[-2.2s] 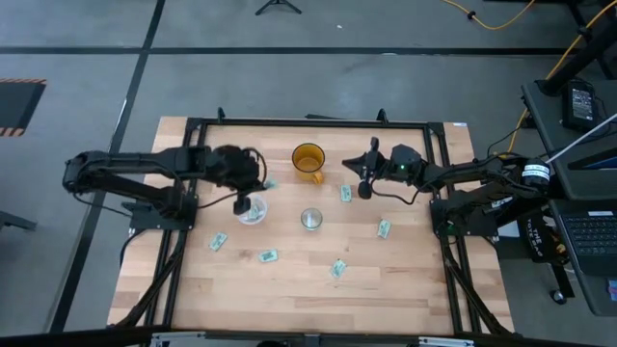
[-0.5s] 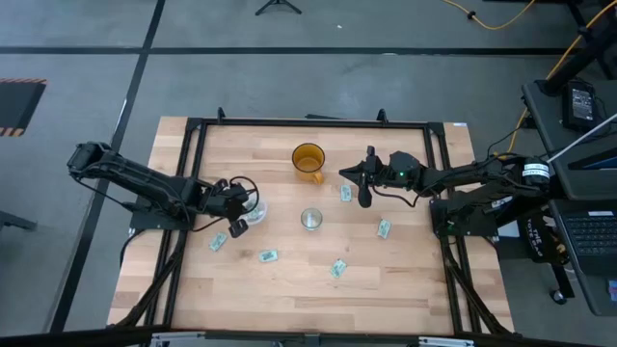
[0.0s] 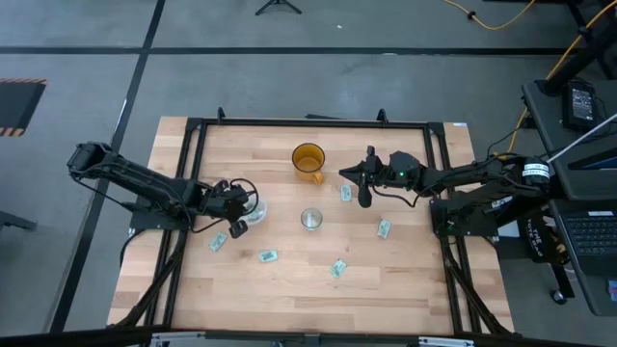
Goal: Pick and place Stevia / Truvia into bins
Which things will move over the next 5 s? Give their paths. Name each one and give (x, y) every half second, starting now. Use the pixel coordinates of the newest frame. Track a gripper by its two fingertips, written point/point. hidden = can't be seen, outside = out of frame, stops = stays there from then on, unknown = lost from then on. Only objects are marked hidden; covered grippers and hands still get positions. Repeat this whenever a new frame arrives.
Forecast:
robot's left gripper: (247, 210)/(247, 211) (247, 206)/(248, 209) (248, 207)/(250, 211) (255, 196)/(255, 196) (262, 202)/(262, 202) stops
robot's right gripper: (339, 174)/(339, 172) (339, 174)/(339, 172) (340, 176)/(340, 175) (340, 183)/(340, 182) (339, 197)/(339, 197) (356, 219)/(356, 219) (373, 235)/(373, 235) (380, 236)/(381, 235) (380, 243)/(384, 236) (375, 239)/(384, 229) (376, 239)/(386, 229)

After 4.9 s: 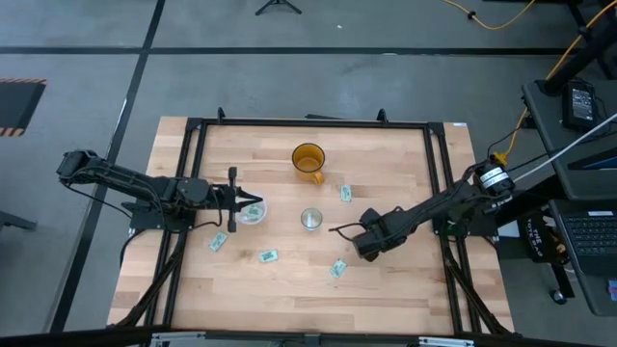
green sweetener packet: hidden hidden hidden hidden hidden hidden hidden (354, 205) (345, 208) (331, 216) (317, 224)
robot's right gripper: (376, 239)/(385, 229) (375, 239)/(386, 230) (376, 239)/(384, 233) (379, 236)/(380, 236) (372, 230)/(372, 230) (359, 219)/(359, 219) (358, 209)/(358, 209) (353, 210)/(353, 210) (350, 209)/(350, 209) (337, 217)/(337, 217) (322, 230)/(322, 230)

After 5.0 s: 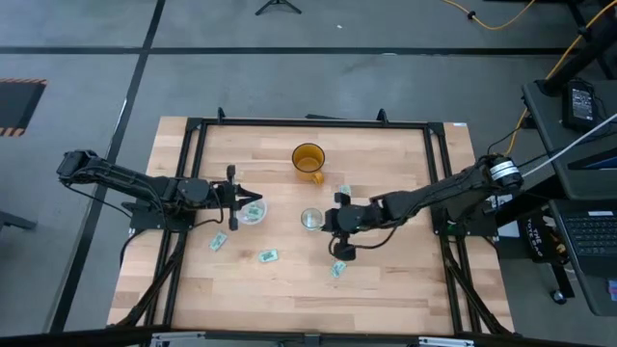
robot's right gripper: (322, 230)/(322, 230) (316, 225)/(316, 225) (316, 222)/(316, 222) (313, 223)/(313, 223) (313, 223)/(313, 222) (313, 225)/(313, 219) (318, 208)/(319, 202) (334, 200)/(334, 200) (345, 202)/(345, 201) (344, 197)/(346, 194) (341, 198)/(349, 189)

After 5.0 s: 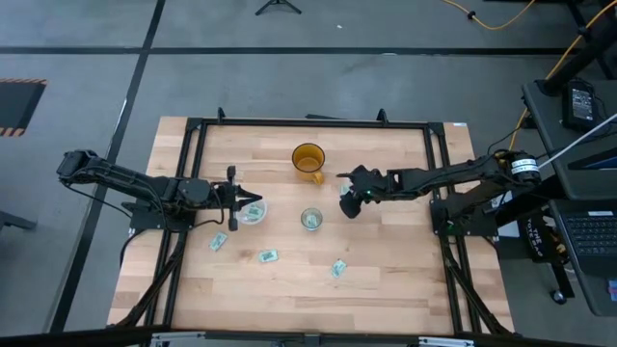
green sweetener packet: (345, 193) hidden hidden hidden hidden hidden hidden hidden (343, 197) (336, 204) (332, 206)
robot's right gripper: (341, 198)/(349, 189) (342, 202)/(351, 192) (339, 203)/(349, 192) (343, 204)/(354, 193) (344, 203)/(353, 194) (347, 200)/(350, 197) (348, 199)/(348, 199) (347, 193)/(347, 193) (344, 203)/(344, 203) (337, 213)/(337, 213) (333, 213)/(333, 213)

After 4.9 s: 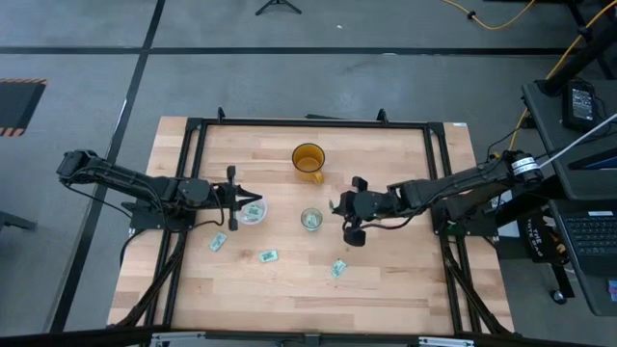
green sweetener packet: (332, 206) hidden hidden hidden hidden hidden hidden hidden hidden hidden (310, 220)
robot's right gripper: (333, 213)/(333, 213) (324, 222)/(324, 222) (321, 234)/(321, 234) (316, 226)/(316, 226) (315, 229)/(315, 229) (316, 230)/(316, 230) (316, 229)/(316, 229) (317, 230)/(317, 227) (315, 230)/(315, 225) (319, 222)/(319, 218) (323, 215)/(323, 215)

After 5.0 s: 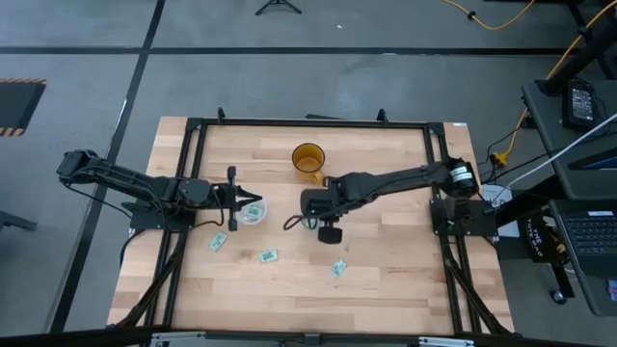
robot's left gripper: (262, 198)/(262, 198) (263, 200)/(263, 200) (263, 209)/(263, 209) (262, 214)/(262, 215) (263, 204)/(263, 204) stops
robot's right gripper: (323, 215)/(323, 215) (325, 243)/(325, 243) (334, 276)/(334, 275) (335, 282)/(335, 280) (335, 279)/(336, 275) (332, 282)/(334, 271) (335, 282)/(337, 270) (336, 279)/(338, 269) (337, 270)/(337, 270) (340, 249)/(340, 249) (331, 223)/(331, 223)

